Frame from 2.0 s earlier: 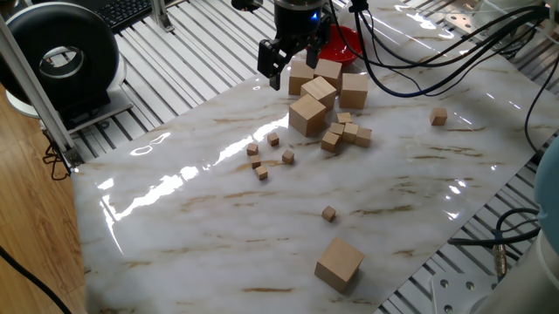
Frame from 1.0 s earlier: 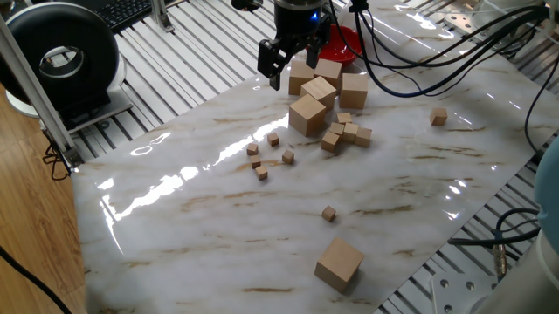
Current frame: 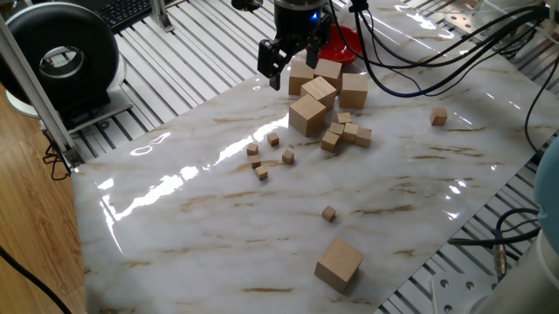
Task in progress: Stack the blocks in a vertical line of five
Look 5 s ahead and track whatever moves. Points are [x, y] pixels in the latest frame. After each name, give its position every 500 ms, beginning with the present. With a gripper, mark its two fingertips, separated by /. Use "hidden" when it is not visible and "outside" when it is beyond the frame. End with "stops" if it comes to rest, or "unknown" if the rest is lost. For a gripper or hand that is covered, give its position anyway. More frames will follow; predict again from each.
gripper: [276, 88]/[309, 69] [283, 87]/[284, 87] [276, 90]/[277, 89] [274, 90]/[274, 90] [274, 91]/[274, 91] [274, 91]/[275, 91] [273, 90]/[273, 90] [273, 90]/[273, 90] [274, 90]/[274, 90] [278, 86]/[279, 86] [276, 85]/[276, 85]

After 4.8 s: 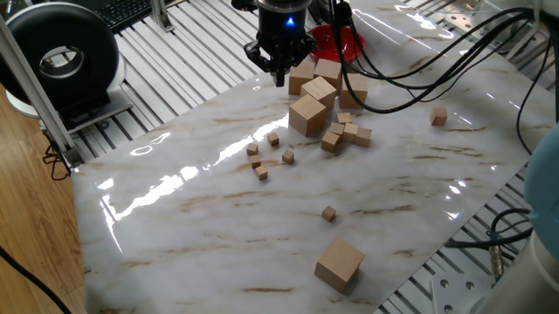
gripper: [278, 85]/[278, 85] [276, 85]/[277, 84] [285, 73]/[285, 73] [292, 63]/[293, 62] [298, 55]/[298, 54] [300, 54]/[300, 53] [301, 56]/[301, 56] [294, 65]/[295, 64] [282, 73]/[283, 72] [273, 82]/[273, 82] [270, 85]/[270, 85]

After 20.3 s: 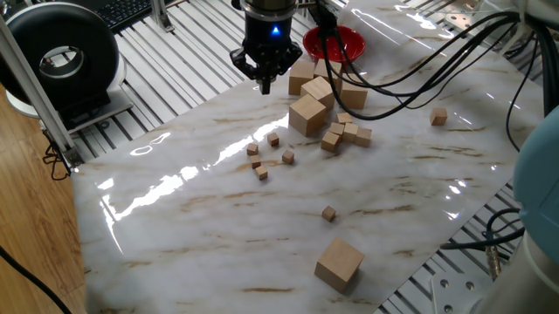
gripper: [263, 92]/[263, 92] [258, 92]/[258, 92] [251, 87]/[251, 86] [245, 79]/[246, 79] [256, 86]/[257, 86] [253, 79]/[254, 79] [250, 74]/[250, 74] [253, 62]/[253, 62] [264, 49]/[265, 49] [261, 49]/[261, 49] [267, 48]/[267, 48]

